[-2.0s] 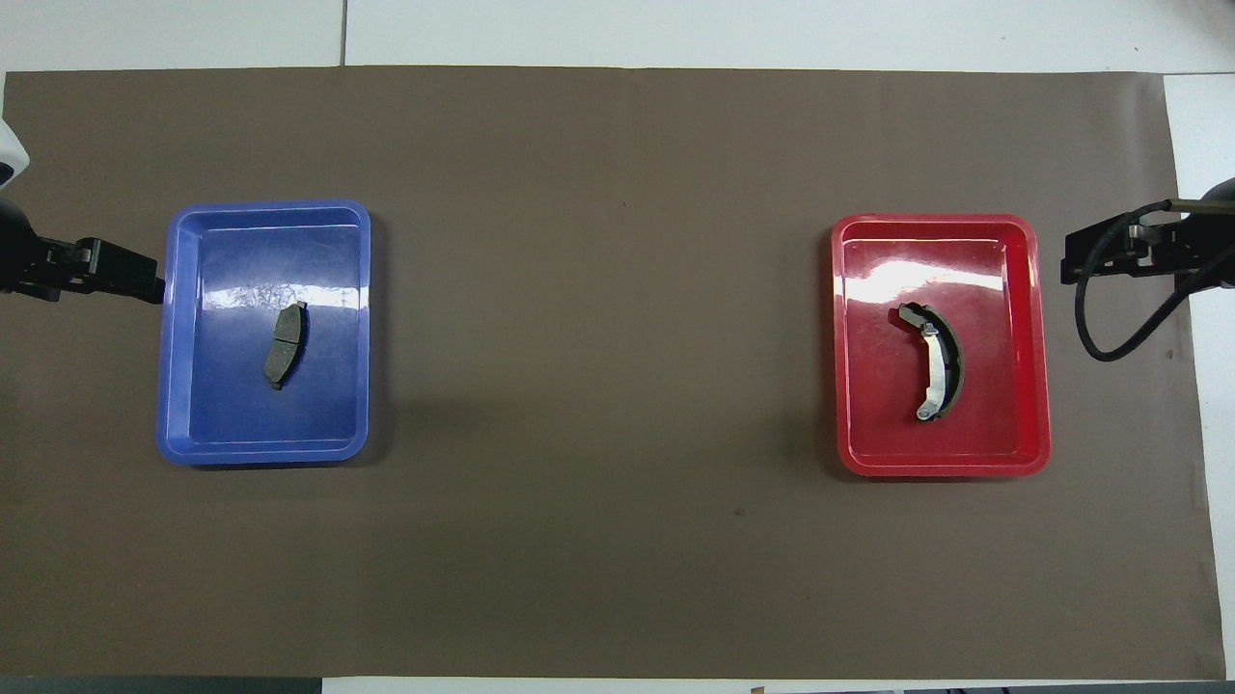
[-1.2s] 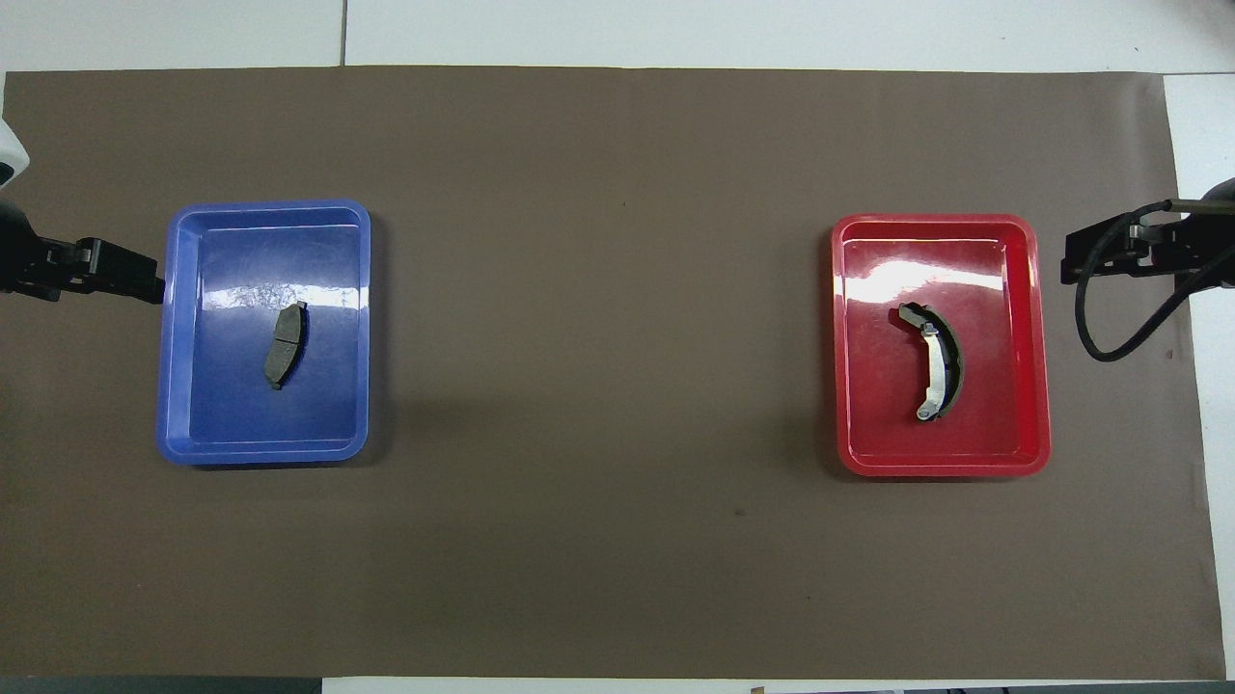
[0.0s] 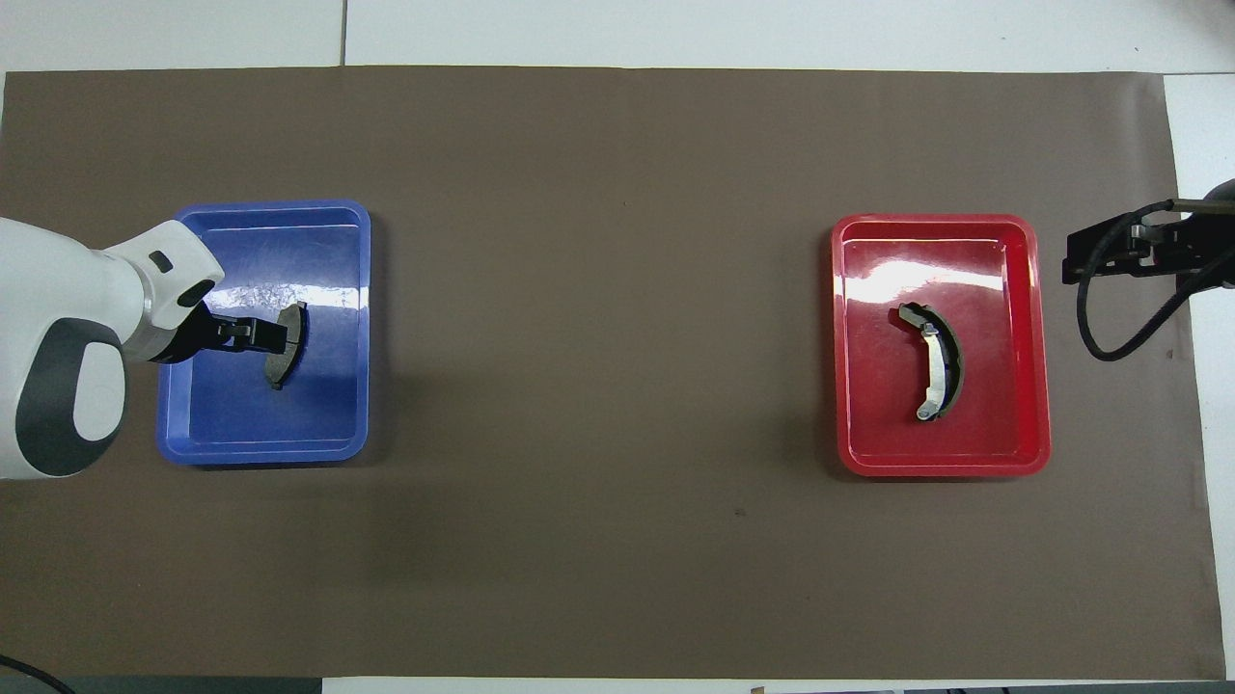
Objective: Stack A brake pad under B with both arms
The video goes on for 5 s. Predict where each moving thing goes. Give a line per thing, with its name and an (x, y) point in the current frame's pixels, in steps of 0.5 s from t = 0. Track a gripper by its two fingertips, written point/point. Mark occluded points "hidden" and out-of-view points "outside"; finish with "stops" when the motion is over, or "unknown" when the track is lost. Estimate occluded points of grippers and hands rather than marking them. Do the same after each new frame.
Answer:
small dark brake pad: (286, 343) (286, 343) (286, 343) (283, 336) (319, 318) (471, 324) (560, 334) (577, 337) stops
curved silver and black brake shoe: (932, 360) (932, 360) (932, 360) (932, 360) (932, 360) (932, 360) (932, 360) (932, 360) (927, 362) (931, 352) (858, 315)
robot's left gripper: (272, 340)/(199, 338) (304, 335)/(239, 327) (309, 345)/(248, 331) (296, 347)/(270, 339) (312, 294)/(283, 288) (490, 313)/(461, 315) (583, 328)/(556, 333) (587, 313)/(523, 325) (341, 270)/(261, 275) (161, 275)/(66, 279) (71, 314)/outside
robot's right gripper: (1181, 279)/(1072, 269) (1182, 279)/(1074, 269) (1182, 278)/(1074, 268) (1183, 278)/(1074, 268) (1188, 282)/(1080, 271) (1105, 325)/(1019, 322) (1001, 340)/(930, 344) (976, 350)/(910, 356) (956, 358)/(915, 362) (955, 353)/(924, 356) (898, 307)/(864, 311)

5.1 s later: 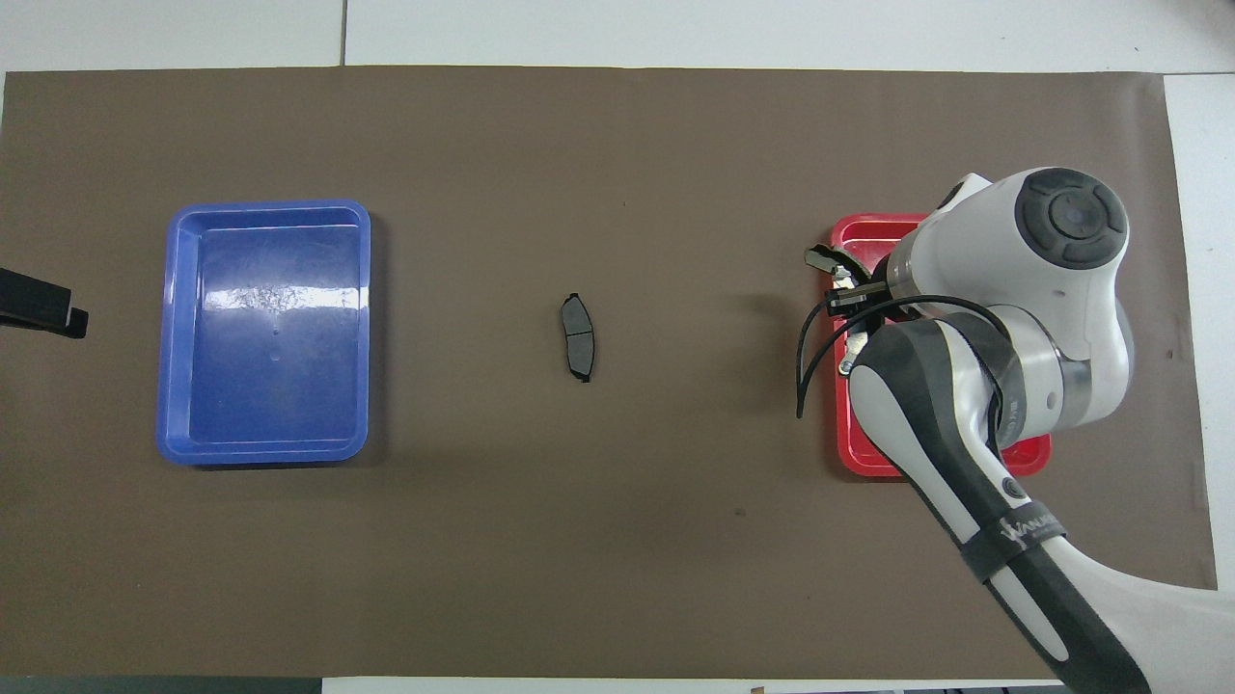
curved silver and black brake shoe: (845, 308) (737, 295) hidden hidden hidden hidden hidden hidden (581, 332) stops
robot's right gripper: (881, 304)/(847, 309) (759, 288)/(725, 292) (650, 304)/(618, 306) (625, 315)/(594, 317) (619, 314)/(588, 316) (613, 322)/(582, 324) (612, 327)/(582, 330) (624, 323)/(565, 328) (749, 240)/(673, 234) (981, 214)/(897, 196) (1104, 256)/(1008, 234)

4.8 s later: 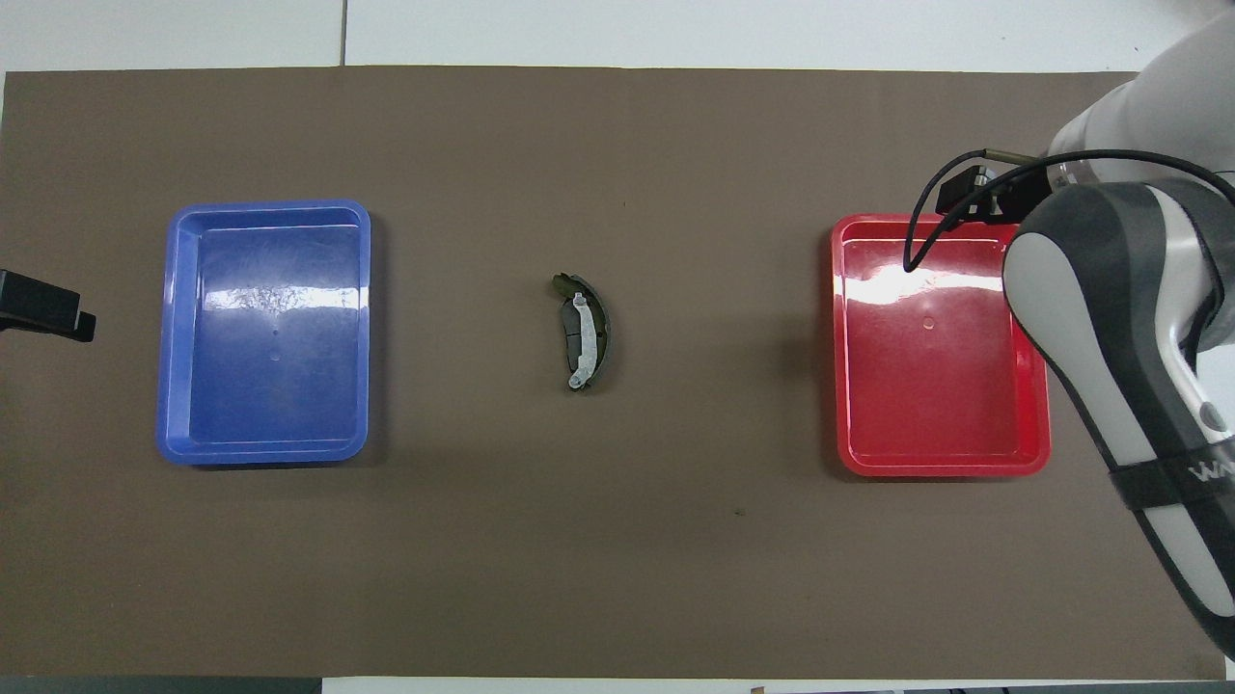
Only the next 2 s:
robot's right gripper: (1044, 243)/(955, 221) (1211, 287)/(1103, 265) (1231, 308)/(1119, 288) (1232, 309)/(1120, 289) (1223, 304)/(1111, 291)

